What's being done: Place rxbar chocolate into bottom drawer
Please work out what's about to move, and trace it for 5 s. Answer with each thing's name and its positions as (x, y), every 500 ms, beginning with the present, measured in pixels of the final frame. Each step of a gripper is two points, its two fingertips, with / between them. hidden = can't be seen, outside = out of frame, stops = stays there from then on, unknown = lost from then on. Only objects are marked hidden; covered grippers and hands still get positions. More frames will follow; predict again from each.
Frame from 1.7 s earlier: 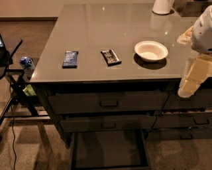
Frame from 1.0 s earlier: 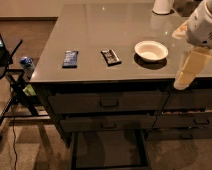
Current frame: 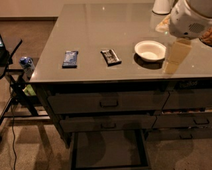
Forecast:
white robot gripper with yellow fingers: (167, 76)/(157, 29) (155, 71)/(143, 28) (149, 68)/(135, 28) (143, 66)/(130, 27) (136, 61)/(121, 25) (132, 59)/(117, 24) (125, 59)/(112, 25) (119, 60)/(106, 28) (117, 62)/(104, 32) (115, 64)/(102, 35) (115, 65)/(102, 37)

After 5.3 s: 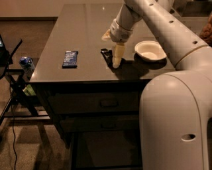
black chocolate rxbar: (111, 57) (111, 57) (111, 57) (112, 60) (113, 61) (114, 62) (114, 62) (114, 64) (114, 64) (119, 71) (120, 82)
white robot gripper with yellow fingers: (116, 67)/(103, 39) (116, 69)/(103, 41) (116, 70)/(103, 46) (115, 68)/(104, 51) (114, 68)/(105, 54) (114, 68)/(106, 55) (114, 68)/(106, 55) (114, 70)/(106, 57) (114, 71)/(106, 57) (119, 78)/(111, 63) (120, 90)/(112, 73)

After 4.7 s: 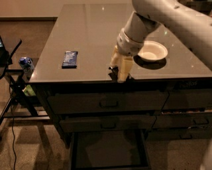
black chocolate rxbar: (120, 74) (120, 85) (122, 98) (124, 110) (125, 119) (124, 126) (121, 132) (118, 137) (116, 139) (114, 149) (114, 155)
white robot gripper with yellow fingers: (121, 81)/(112, 66) (119, 95)/(112, 77) (121, 108)/(113, 88) (123, 120)/(116, 101) (123, 129)/(117, 109) (121, 136)/(116, 116) (117, 140)/(114, 122) (113, 144)/(112, 126) (111, 146)/(111, 129) (109, 155)/(110, 139) (108, 160)/(110, 144)

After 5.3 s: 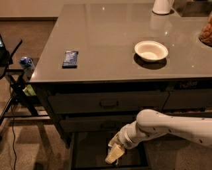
black chocolate rxbar: (114, 157) (115, 158) (118, 159) (118, 159) (118, 159) (117, 158) (117, 156) (116, 157) (114, 156) (112, 156) (109, 155)
white robot gripper with yellow fingers: (108, 161)/(110, 146) (110, 161)/(113, 147) (113, 162)/(116, 149) (113, 163)/(117, 150) (112, 163)/(116, 150) (112, 161)/(116, 149) (112, 159)/(117, 148) (111, 160)/(115, 149) (109, 158)/(114, 149) (106, 158)/(112, 149) (105, 156)/(110, 148)

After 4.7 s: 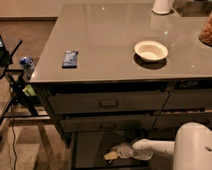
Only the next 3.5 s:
black chocolate rxbar: (111, 156) (109, 155) (108, 154) stops
white robot gripper with yellow fingers: (105, 157)/(111, 149) (104, 156)/(110, 148) (104, 155)/(109, 147) (103, 155)/(109, 147) (103, 154)/(108, 147) (103, 154)/(109, 146) (104, 153)/(110, 145) (102, 154)/(111, 145)

